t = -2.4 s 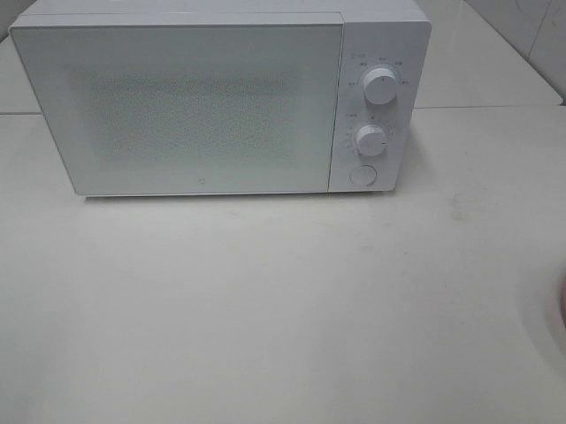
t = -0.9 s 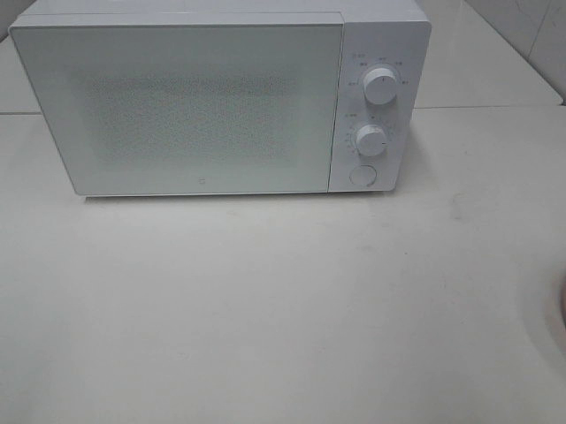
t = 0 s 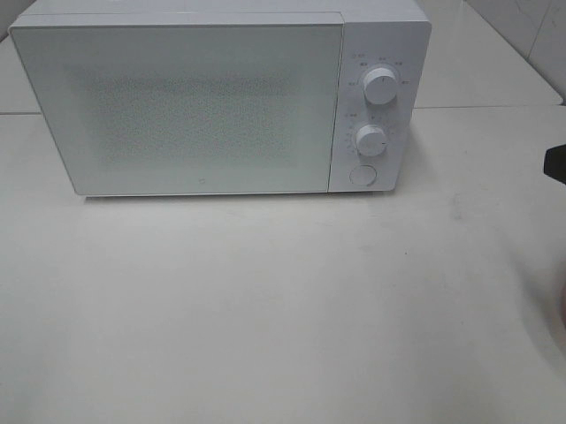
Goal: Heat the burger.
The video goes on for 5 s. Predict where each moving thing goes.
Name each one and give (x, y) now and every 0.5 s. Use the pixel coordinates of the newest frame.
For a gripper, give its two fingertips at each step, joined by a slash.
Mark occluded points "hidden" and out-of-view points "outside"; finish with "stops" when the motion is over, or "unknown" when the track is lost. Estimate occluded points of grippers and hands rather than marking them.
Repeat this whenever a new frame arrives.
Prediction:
black robot gripper: outside outside (419, 178)/(492, 168) (392, 201)/(466, 197) (384, 202)/(457, 212) (402, 200)/(439, 234) (412, 214)/(424, 252) (410, 219)/(420, 247) (392, 203)/(398, 220) (375, 188)/(378, 196) (365, 172)/(368, 180)

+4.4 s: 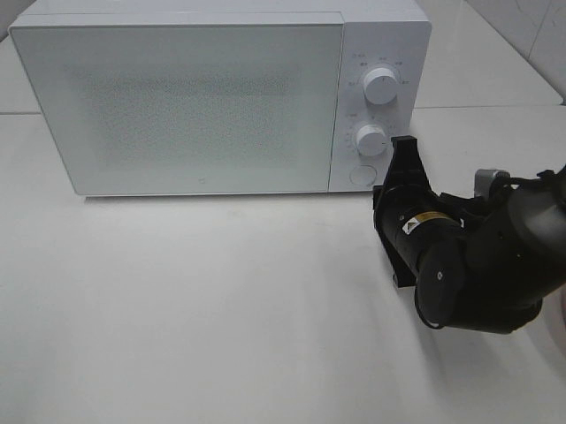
white microwave door: (191, 108) (191, 108) (191, 108) (191, 108) (175, 131) (155, 159) (134, 188) stops
black robot gripper: (377, 191)/(380, 200) (367, 175)/(370, 183) (362, 173)/(364, 179) (358, 172)/(361, 179) (357, 171)/(360, 177) (357, 169)/(359, 176) (356, 168)/(359, 175) (370, 201)/(374, 208) (376, 252)/(383, 256) (415, 320)/(441, 321) (462, 344)/(496, 345)

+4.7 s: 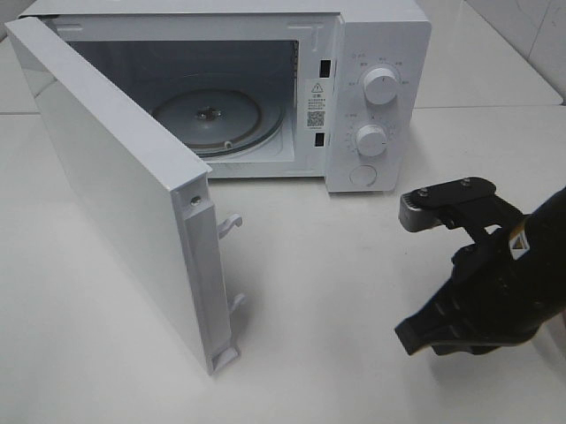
black robot gripper: (440, 349)/(478, 349) (477, 340)/(509, 342) (514, 332)/(540, 334) (544, 327)/(564, 330) (548, 335)/(564, 336) (552, 343)/(564, 343) outside outside outside outside outside

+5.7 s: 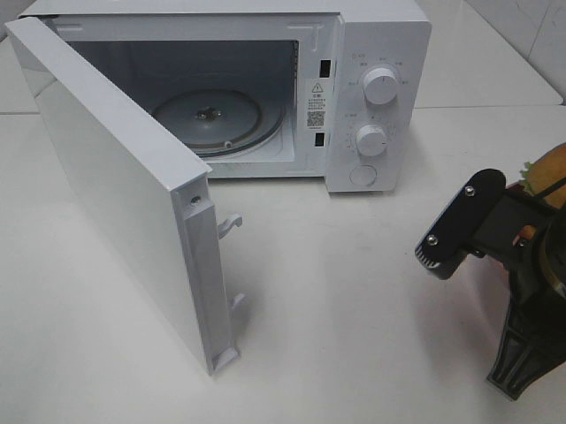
pink plate: (560, 240) (515, 240) (463, 238) (411, 236) (380, 231) (364, 223) (347, 216) (331, 208) (302, 197) (283, 183) (256, 181)
burger with lettuce: (562, 193) (491, 202) (429, 203) (366, 204) (334, 202) (321, 197) (307, 192) (292, 187) (264, 178) (246, 165) (217, 162)
black robot gripper: (554, 268)/(555, 284) (522, 257)/(524, 276) (485, 250)/(487, 271) (448, 242)/(451, 265) (432, 236)/(434, 259) (430, 231)/(431, 253) (426, 226)/(426, 248) (418, 224)/(417, 246) (389, 217)/(387, 238) (361, 200)/(359, 220) (321, 196)/(320, 215)

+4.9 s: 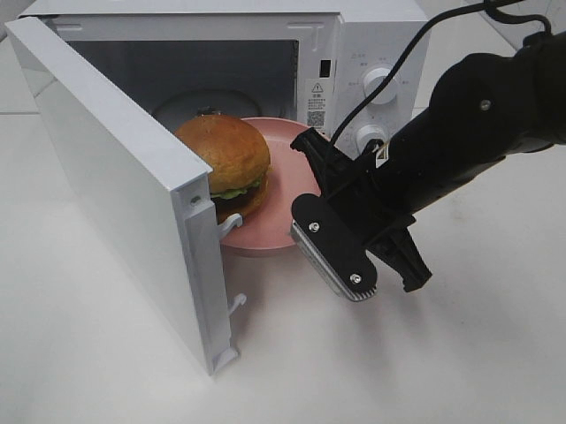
pink plate: (260, 185) (240, 162) (224, 144) (215, 132) (206, 121) (202, 116) stops
burger with lettuce: (220, 168) (204, 141) (191, 120) (182, 109) (173, 98) (170, 94) stops
black robot gripper: (327, 201)/(325, 220) (297, 176)/(297, 194) (274, 156)/(274, 174) (259, 145)/(259, 162) (245, 134)/(245, 151) (234, 131)/(234, 149) (227, 133)/(227, 152) (224, 127)/(224, 153) (227, 117)/(227, 165) (240, 113)/(241, 177) (260, 116)/(261, 181)

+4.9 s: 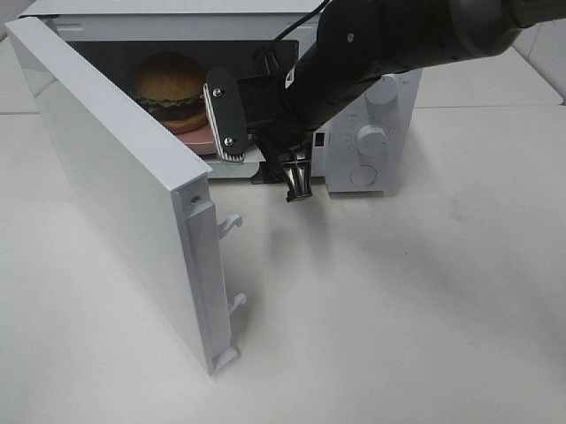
black robot gripper: (253, 115)/(254, 180) (289, 119)/(290, 186) (323, 137)/(319, 208) (386, 175)/(354, 240) (481, 212)/(435, 275) (548, 231)/(497, 293) (564, 291)/(532, 319) outside outside outside outside

